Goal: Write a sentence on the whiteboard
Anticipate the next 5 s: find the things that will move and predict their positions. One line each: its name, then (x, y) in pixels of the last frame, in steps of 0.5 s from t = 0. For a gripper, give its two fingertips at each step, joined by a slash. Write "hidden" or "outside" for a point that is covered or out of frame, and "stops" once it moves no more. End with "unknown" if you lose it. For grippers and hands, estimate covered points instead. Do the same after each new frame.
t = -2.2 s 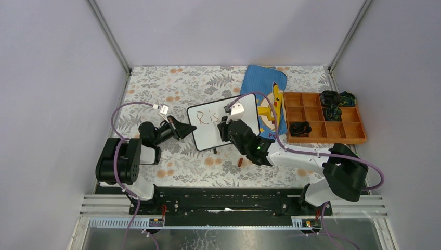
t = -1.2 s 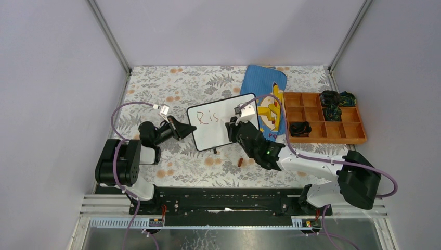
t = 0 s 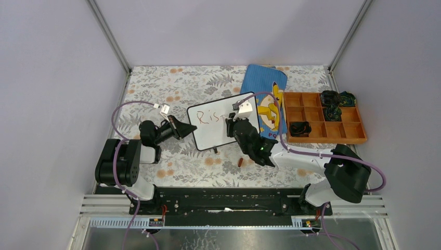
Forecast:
red marker pen: (229, 123) (230, 123) (230, 123) (230, 123) (234, 123) (237, 124) (238, 123) (238, 123) (239, 122) (244, 120) (243, 128)
robot's right gripper: (228, 119)/(229, 118) (227, 116)/(229, 115) (226, 116)/(228, 116) (228, 120)/(230, 120) (232, 120)/(234, 120) (236, 119)/(238, 119) (237, 119)/(239, 119) (236, 117)/(237, 117) (235, 117)/(237, 117) (239, 119)/(241, 118) (237, 128)/(238, 127)

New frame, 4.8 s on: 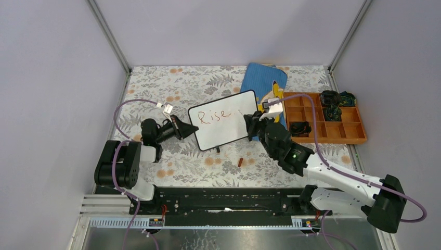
red marker pen: (248, 119) (236, 140) (235, 140) (231, 142) (224, 146) (223, 145) (223, 146) (223, 146) (223, 146) (220, 145) (218, 143)
robot's right gripper: (245, 116)/(247, 115) (235, 136)/(236, 136) (235, 136)/(236, 135) (227, 142)/(228, 141) (221, 140)/(222, 139) (218, 142)/(220, 141) (217, 142)/(218, 141) (221, 139)/(222, 138) (220, 141)/(221, 140) (218, 143)/(219, 142) (216, 139)/(217, 138)

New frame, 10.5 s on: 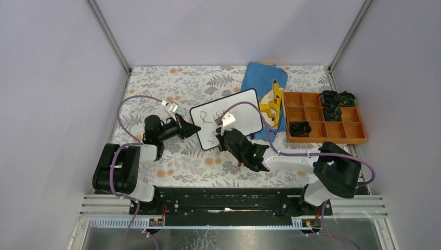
red marker pen: (220, 138) (223, 142) (224, 144) (223, 142) (223, 141) (224, 140) (225, 140) (227, 142) (231, 139) stops
robot's right gripper: (218, 134)/(219, 134) (221, 139)/(223, 139) (222, 142)/(224, 141) (222, 140)/(223, 140) (220, 136)/(221, 136) (221, 136)/(222, 135) (224, 137)/(226, 137) (226, 140)/(228, 139) (229, 138)/(230, 137) (234, 133)/(235, 133) (229, 134)/(231, 133)

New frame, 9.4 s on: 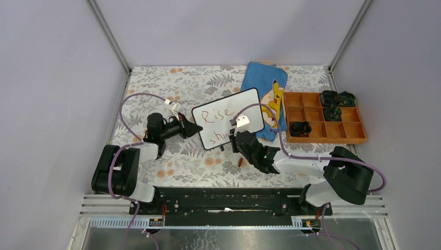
red marker pen: (232, 140) (232, 139) (231, 137) (233, 137) (234, 137) (236, 137) (240, 137) (240, 137) (240, 135) stops
robot's right gripper: (231, 137)/(232, 136) (232, 138)/(233, 137) (229, 134)/(230, 134) (229, 134)/(231, 133) (232, 130)/(234, 130) (236, 134)/(237, 134) (239, 136)/(240, 135) (238, 133)/(239, 133) (239, 133)/(241, 132) stops

